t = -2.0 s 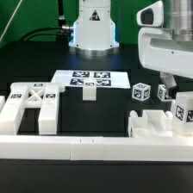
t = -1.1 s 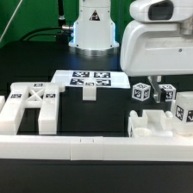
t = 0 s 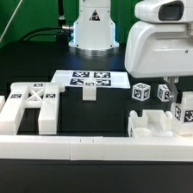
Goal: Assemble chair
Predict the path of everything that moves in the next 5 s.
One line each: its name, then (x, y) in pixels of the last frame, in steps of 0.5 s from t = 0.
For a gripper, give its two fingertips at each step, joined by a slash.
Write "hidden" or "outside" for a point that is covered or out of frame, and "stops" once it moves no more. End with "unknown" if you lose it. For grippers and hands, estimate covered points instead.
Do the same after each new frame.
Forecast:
gripper: (180, 102)/outside (179, 101)/outside (179, 100)/outside (185, 99)/outside (181, 97)/outside (173, 98)/outside (167, 100)/outside (168, 103)/outside (176, 104)/outside (179, 104)/outside (177, 103)/outside

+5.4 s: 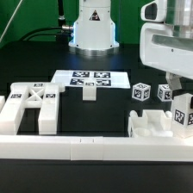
gripper: (180, 102)/outside (180, 100)/outside (170, 100)/outside (166, 102)/outside (166, 103)/outside (169, 104)/outside (178, 103)/outside (177, 103)/outside (178, 102)/outside (182, 101)/(191, 107) (180, 100)/outside

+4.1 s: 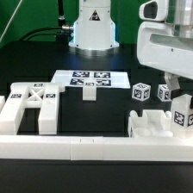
gripper: (179, 102)/outside (182, 101)/(191, 107) (178, 99)/outside (168, 99)/outside (164, 103)/outside (167, 106)/outside (175, 106)/outside (177, 105)/outside (180, 104)/outside (184, 102)/(190, 107) (183, 99)/(191, 108)

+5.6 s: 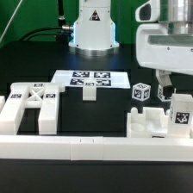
gripper: (173, 98)/outside (168, 93)/outside (157, 78)/outside (134, 66)/(174, 65) (105, 71)/(139, 70) (90, 78)/(123, 78) (73, 81)/(104, 81) (76, 83)/(107, 82) (75, 84)/(105, 83) (73, 86)/(103, 85) (73, 88)/(102, 87)

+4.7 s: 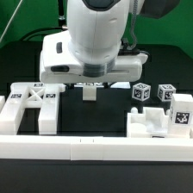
white chair leg: (90, 89) (90, 89) (90, 89) hidden hidden hidden (104, 81) (107, 73) (112, 73) (118, 83) (121, 90)
gripper: (73, 88)/(103, 86) (70, 89)/(99, 88) (75, 87)/(104, 86) (75, 93)/(103, 92) (82, 92)/(97, 92) (89, 87)/(102, 87) (98, 77)/(111, 77) (101, 73)/(116, 73) (102, 67)/(118, 67) (110, 69)/(127, 69) (110, 73)/(128, 74)

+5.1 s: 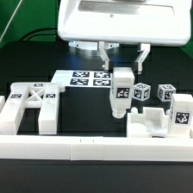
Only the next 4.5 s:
white chair leg: (122, 91) (131, 95) (140, 100) (142, 103) (144, 101) (143, 101) (142, 103) (142, 107) (142, 110) (141, 112)
gripper: (115, 73)/(133, 74) (124, 76)/(142, 76) (134, 80)/(152, 80) (133, 84)/(151, 84) (136, 82)/(154, 83) (136, 80)/(154, 81) (134, 82)/(152, 83) (133, 88)/(150, 89) (134, 90)/(154, 91) (122, 87)/(161, 89)

